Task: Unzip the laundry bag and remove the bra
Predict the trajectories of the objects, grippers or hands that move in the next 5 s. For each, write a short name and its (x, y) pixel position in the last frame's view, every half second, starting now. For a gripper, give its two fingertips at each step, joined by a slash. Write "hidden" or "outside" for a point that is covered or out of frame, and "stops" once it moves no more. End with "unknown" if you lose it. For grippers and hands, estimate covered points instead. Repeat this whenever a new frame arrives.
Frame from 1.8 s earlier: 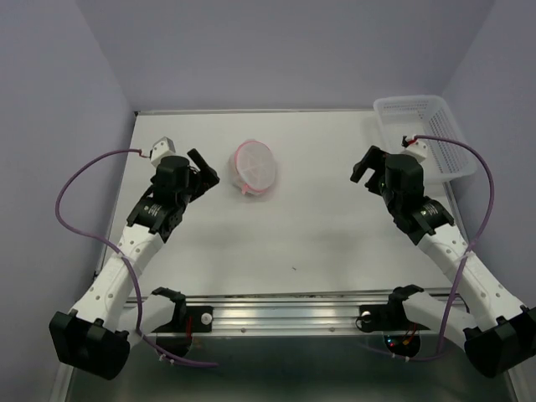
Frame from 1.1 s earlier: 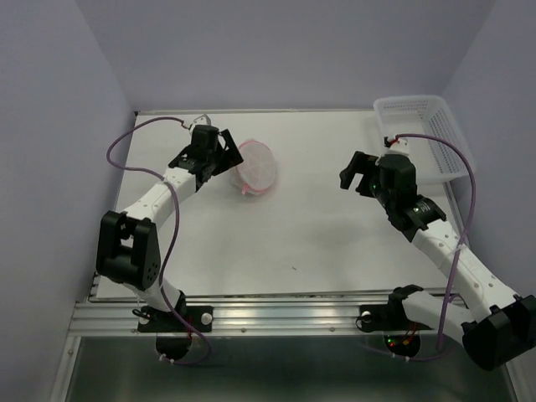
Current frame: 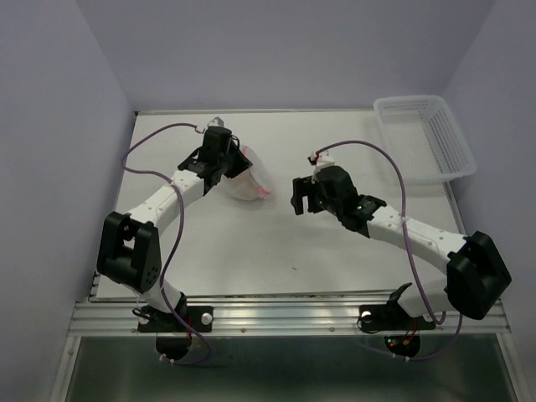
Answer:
white mesh laundry bag with pink trim: (249, 175) (252, 182) (254, 186) stops
robot's left gripper: (249, 165)/(250, 164) (254, 174)/(255, 173) (257, 179)/(258, 178) (256, 182)/(257, 181) (256, 182)/(257, 181) (256, 182)/(257, 181) stops
robot's right gripper: (292, 199)/(314, 192) (277, 197)/(294, 193) (272, 199)/(286, 197) (270, 202)/(281, 200) (272, 204)/(282, 203) (277, 203)/(286, 202) (274, 206)/(280, 206) (272, 204)/(275, 204) (270, 206)/(274, 206) (273, 203)/(276, 203) (275, 202)/(275, 202)

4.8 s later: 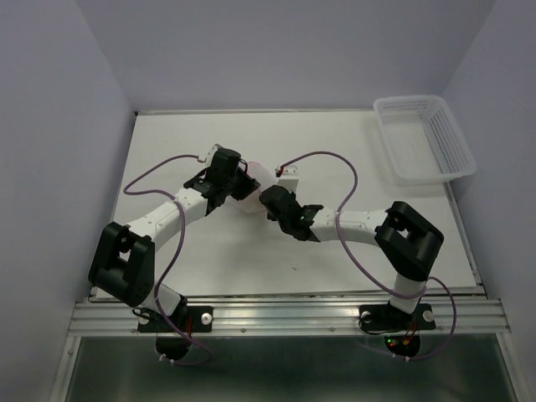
white mesh laundry bag with pink trim: (255, 188) (260, 187) (266, 186) (267, 188) (266, 191) (266, 191) (267, 190) (271, 188) (280, 184) (291, 190) (300, 207)
robot's left gripper: (258, 186)/(259, 185) (255, 186)/(256, 185) (252, 180)/(253, 179) (243, 185)/(264, 173) (239, 208)/(257, 194) (257, 207)/(260, 204) (258, 200)/(258, 200) (253, 195)/(253, 195) (253, 181)/(253, 181) (244, 168)/(265, 158) (259, 199)/(277, 188)
robot's right gripper: (273, 202)/(273, 202) (284, 198)/(284, 198) (297, 196)/(297, 196) (279, 210)/(279, 210) (264, 212)/(264, 212) (262, 213)/(262, 213) (268, 212)/(268, 212) (299, 201)/(299, 201) (307, 185)/(307, 185) (283, 214)/(283, 214) (280, 217)/(280, 217)

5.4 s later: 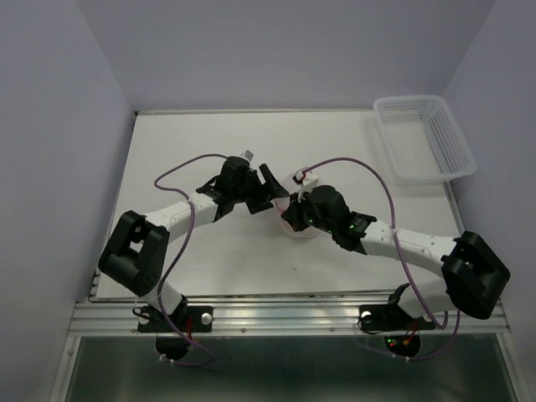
white mesh laundry bag with pink trim: (300, 207) (297, 210) (297, 208) (298, 202) (297, 198) (293, 199) (290, 201) (290, 201) (292, 202) (296, 204) (297, 201)
robot's left gripper: (272, 204)/(288, 194) (283, 199)/(283, 199) (283, 190)/(283, 190) (287, 182)/(287, 182) (287, 179)/(287, 179) (271, 170)/(290, 166) (248, 190)/(268, 181) (273, 204)/(288, 195) (283, 204)/(286, 202) (287, 200)/(287, 200) (285, 195)/(285, 195)
robot's right gripper: (281, 214)/(281, 214) (283, 215)/(283, 215) (300, 216)/(300, 216) (323, 213)/(323, 213) (326, 204)/(326, 204) (311, 208)/(311, 208) (296, 216)/(296, 216) (296, 217)/(296, 217) (295, 214)/(295, 214) (302, 212)/(302, 212) (320, 209)/(320, 209)

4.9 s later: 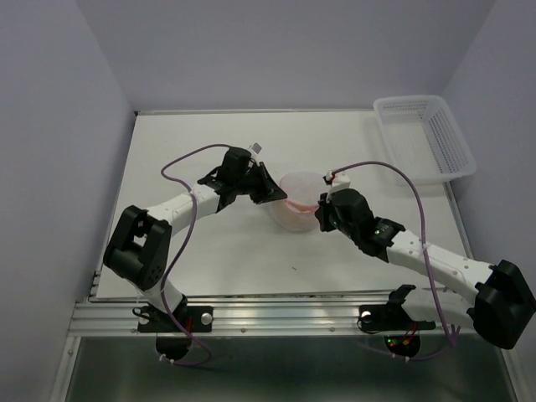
white mesh laundry bag with pink trim: (297, 202) (296, 199) (295, 197) (295, 193) (295, 191) (295, 190) (297, 189) (298, 189) (298, 193) (292, 206) (293, 225)
robot's left gripper: (285, 195)/(285, 195) (281, 190)/(281, 190) (282, 191)/(282, 191) (278, 187)/(278, 187) (278, 188)/(278, 188) (276, 186)/(276, 186) (263, 181)/(281, 186) (257, 172)/(276, 173) (270, 181)/(270, 181) (275, 178)/(275, 178) (276, 178)/(276, 178)
robot's right gripper: (316, 212)/(316, 212) (335, 205)/(335, 205) (331, 207)/(332, 207) (330, 189)/(345, 189) (311, 178)/(327, 175) (310, 177)/(314, 176) (313, 174)/(313, 174) (316, 176)/(316, 176) (316, 182)/(316, 182) (291, 230)/(292, 223) (290, 222)/(304, 198)

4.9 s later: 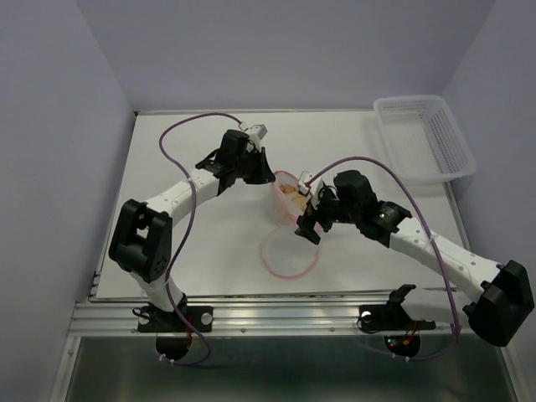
white mesh laundry bag with pink trim: (293, 224) (295, 227) (296, 229) (303, 233) (304, 232) (305, 232) (311, 218) (305, 219) (291, 218) (279, 216) (276, 215)
beige bra: (294, 200) (301, 207) (300, 206) (297, 209) (297, 208) (296, 208) (295, 203) (293, 200) (303, 178) (364, 138) (412, 138)
robot's left gripper: (275, 178)/(275, 178) (275, 184)/(275, 184) (275, 189)/(275, 189) (277, 194)/(277, 194) (280, 193)/(280, 193) (280, 195)/(280, 195) (279, 199)/(279, 199) (268, 193)/(268, 193) (250, 196)/(250, 196) (235, 202)/(235, 202) (233, 200)/(233, 200)
robot's right gripper: (293, 231)/(304, 205) (275, 211)/(295, 201) (283, 201)/(307, 204) (289, 202)/(313, 209) (289, 209)/(310, 213) (300, 211)/(300, 211) (286, 191)/(286, 191) (282, 197)/(282, 197) (293, 181)/(293, 181) (362, 115)/(362, 115) (419, 124)/(429, 130)

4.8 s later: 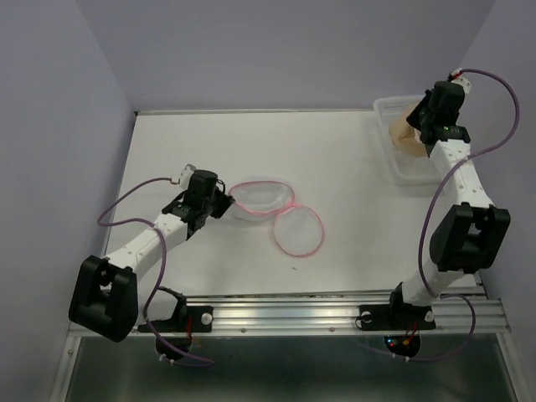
white mesh laundry bag with pink trim: (276, 215) (277, 215) (279, 215) (281, 215) (280, 209) (277, 196) (271, 185) (263, 180) (257, 186) (252, 188) (247, 189)
beige bra: (410, 131) (415, 150) (418, 159) stops
robot's left gripper: (232, 200)/(232, 200) (234, 200)/(234, 200) (236, 205)/(236, 205) (237, 206)/(237, 206) (238, 209)/(238, 209) (242, 209)/(242, 209) (250, 205)/(250, 205) (257, 202)/(257, 202) (251, 207)/(260, 199) (210, 213)/(224, 192) (200, 222)/(216, 200)
robot's right gripper: (416, 114)/(417, 114) (406, 130)/(432, 141) (339, 203)/(361, 211) (321, 243)/(339, 253) (322, 238)/(324, 239) (319, 215)/(319, 215) (301, 186)/(301, 186) (284, 171)/(284, 171) (241, 175)/(251, 173) (219, 177)/(238, 174) (228, 172)/(254, 169)

